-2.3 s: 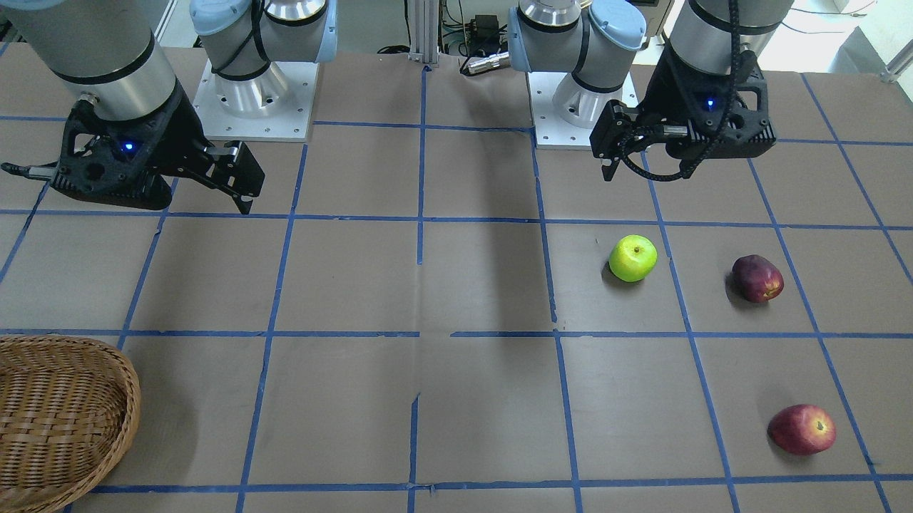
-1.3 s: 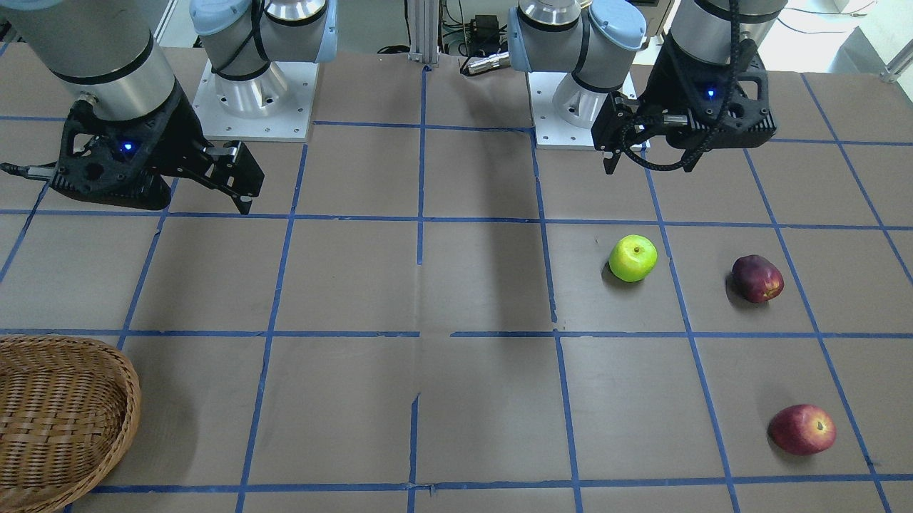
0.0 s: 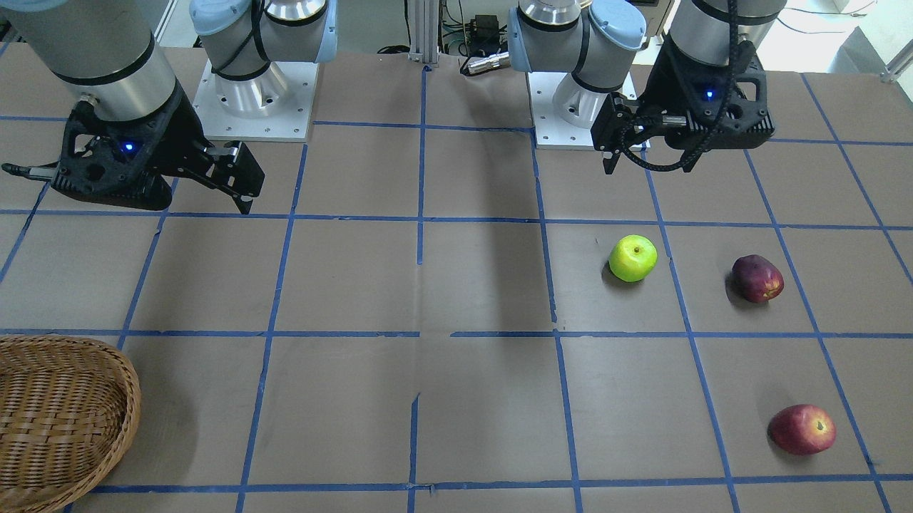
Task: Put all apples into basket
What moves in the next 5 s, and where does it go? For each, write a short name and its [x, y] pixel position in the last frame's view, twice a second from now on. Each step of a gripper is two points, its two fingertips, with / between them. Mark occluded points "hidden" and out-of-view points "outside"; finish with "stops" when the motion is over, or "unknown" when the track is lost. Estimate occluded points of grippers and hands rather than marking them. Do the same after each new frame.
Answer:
green apple: [632, 258] [632, 258] [632, 258] [632, 258] [632, 258] [632, 260] [633, 263] [629, 271] [558, 289] [457, 298] [437, 301]
robot's left gripper: [679, 169]/[609, 170] [679, 169]/[609, 171] [691, 208]/[629, 204] [685, 222]/[632, 218] [670, 242]/[621, 239] [656, 256]/[610, 252] [653, 265]/[608, 261] [650, 276]/[611, 276] [580, 291]/[542, 300] [472, 298]/[432, 310] [455, 301]/[408, 315]
robot's right gripper: [246, 208]/[172, 199] [246, 207]/[173, 198] [246, 207]/[173, 198] [247, 207]/[173, 198] [246, 208]/[172, 199] [246, 207]/[173, 198] [246, 207]/[172, 198] [246, 207]/[172, 198] [239, 213]/[165, 204] [223, 232]/[152, 221] [234, 274]/[165, 263]

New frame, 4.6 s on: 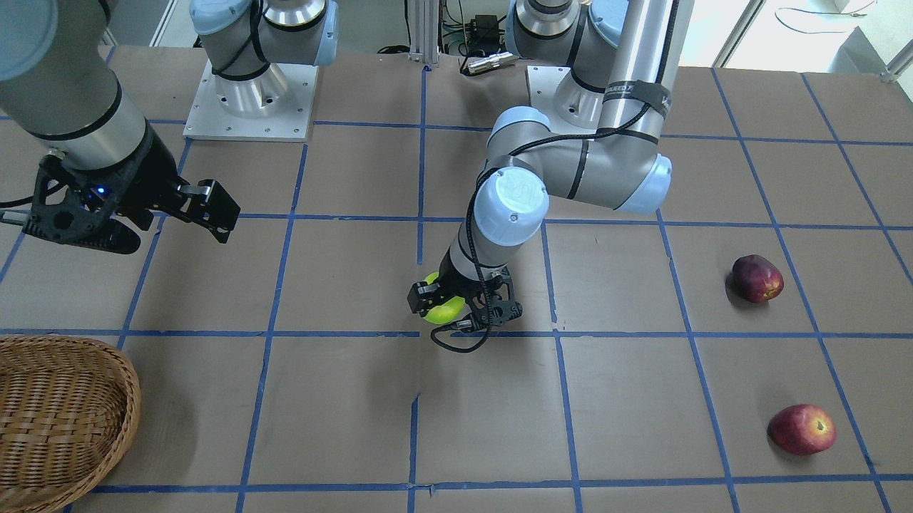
green apple: [442, 299] [436, 302] [429, 304] [421, 307] [416, 310] [415, 313] [324, 309] [217, 304] [110, 299] hidden hidden
dark purple apple: [756, 279] [756, 279] [756, 279] [756, 279] [756, 279] [756, 279] [749, 284] [741, 289] [733, 294] [626, 294] [519, 294]
robot's left gripper: [464, 298]/[425, 310] [458, 302]/[410, 316] [559, 303]/[507, 312] [718, 296]/[662, 289] [813, 278]/[760, 271] [798, 274]/[750, 270] [776, 282]/[730, 279] [770, 288]/[731, 285] [747, 299]/[706, 295] [653, 296]/[612, 300] [519, 291]/[480, 299]
robot's right gripper: [225, 237]/[154, 225] [238, 279]/[168, 268] [289, 291]/[222, 283] [391, 297]/[331, 290] [443, 308]/[390, 304] [442, 309]/[391, 306] [439, 316]/[392, 313] [370, 307]/[323, 299] [145, 318]/[90, 304] outside outside

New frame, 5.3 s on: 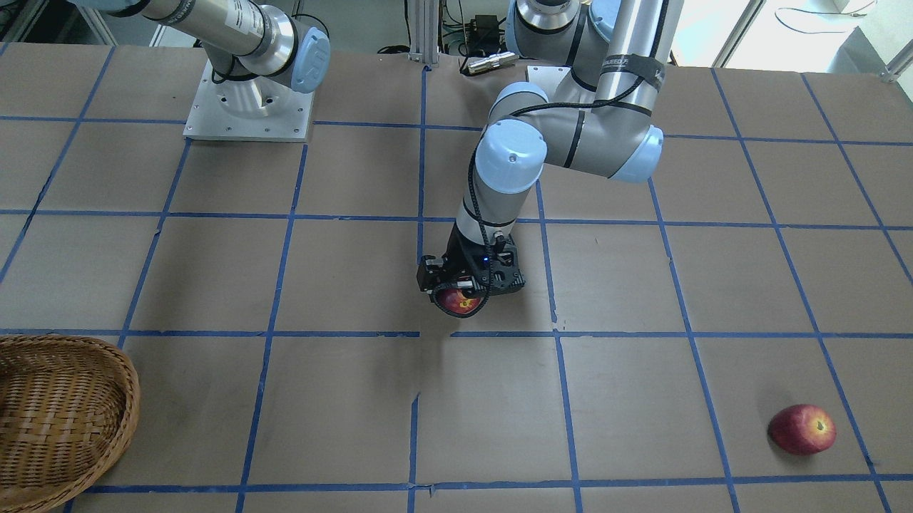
dark purple apple: [458, 294] [428, 310] [396, 323] [392, 321] [401, 319] [402, 318] [400, 318] [398, 318] [336, 315] [264, 311] [123, 326]
red apple: [802, 429] [802, 429] [802, 429] [802, 429] [802, 429] [802, 429] [802, 429] [802, 429] [777, 411] [747, 390] [653, 356]
robot's left gripper: [473, 291]/[432, 297] [446, 299]/[405, 304] [458, 310]/[405, 316] [574, 346]/[519, 348] [738, 398]/[676, 393] [855, 436]/[786, 429] [864, 437]/[802, 431] [833, 431]/[778, 423] [821, 430]/[773, 421] [788, 398]/[745, 391] [684, 351]/[640, 351]
robot's right gripper: outside outside [51, 331]/outside [213, 288]/[144, 297] [339, 291]/[272, 304] [416, 311]/[359, 325] [426, 314]/[374, 328] [430, 312]/[381, 326] [421, 319]/[377, 331] [337, 309]/[290, 315] [131, 316]/[71, 319]

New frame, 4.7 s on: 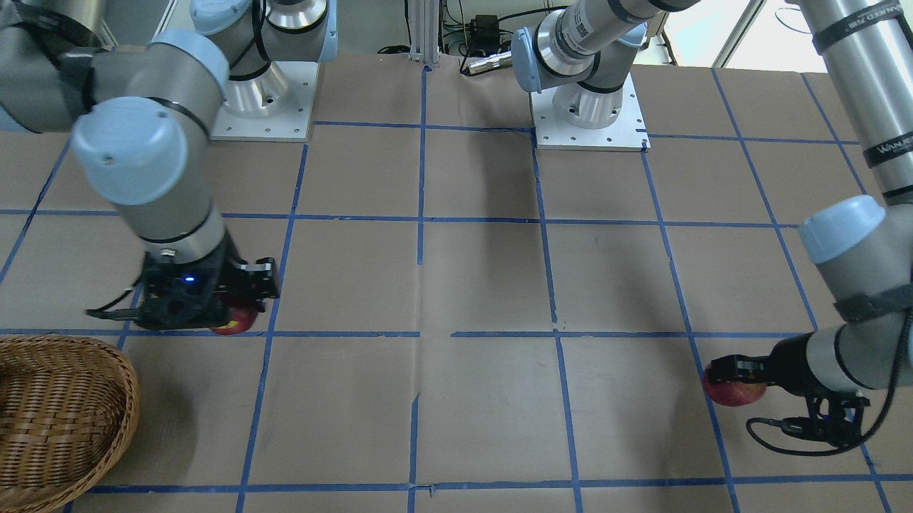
dark purple apple: [233, 309] [42, 339] [14, 381] [14, 425] [14, 469] [25, 468] stops
red apple: [735, 380] [593, 337] [528, 326] [478, 321] [427, 316] [427, 316] [427, 316] [427, 316] [428, 318] [430, 320] [398, 321]
robot's left gripper: [750, 378]/[707, 374] [623, 329]/[578, 332] [485, 308]/[444, 317] [449, 303]/[409, 312] [453, 308]/[402, 319] [511, 280]/[456, 284] [576, 203]/[516, 205] [618, 166]/[554, 170] [636, 172]/[569, 177] [640, 177]/[571, 178] [643, 179]/[574, 180]
robot's right gripper: [253, 307]/[200, 310] [71, 332]/[7, 335] [6, 380]/outside [5, 404]/outside [10, 379]/outside [120, 339]/[42, 340] [291, 313]/[227, 311] [402, 305]/[348, 298] [444, 307]/[394, 300] [451, 314]/[403, 306] [447, 333]/[408, 329]

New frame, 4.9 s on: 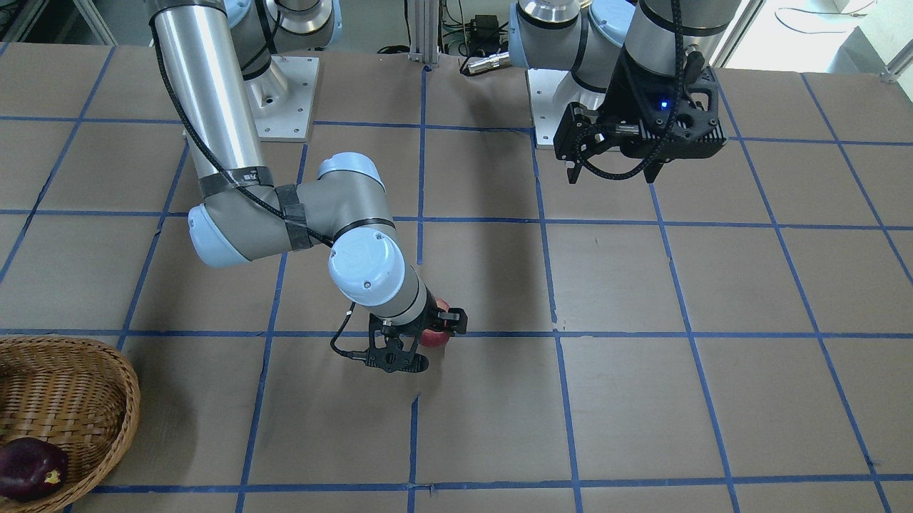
red apple: [431, 322] [316, 319] [201, 315] [94, 318] [34, 359] [2, 384] [5, 399] [7, 416] [9, 423] stops
robot's right gripper: [451, 329]/[408, 324] [422, 332]/[381, 327] [275, 318]/[225, 312] [118, 323]/[59, 325] [29, 368]/outside [25, 386]/outside [32, 377]/outside [87, 332]/[13, 333] [224, 260]/[153, 254] [257, 187]/[190, 181] [249, 174]/[180, 170]

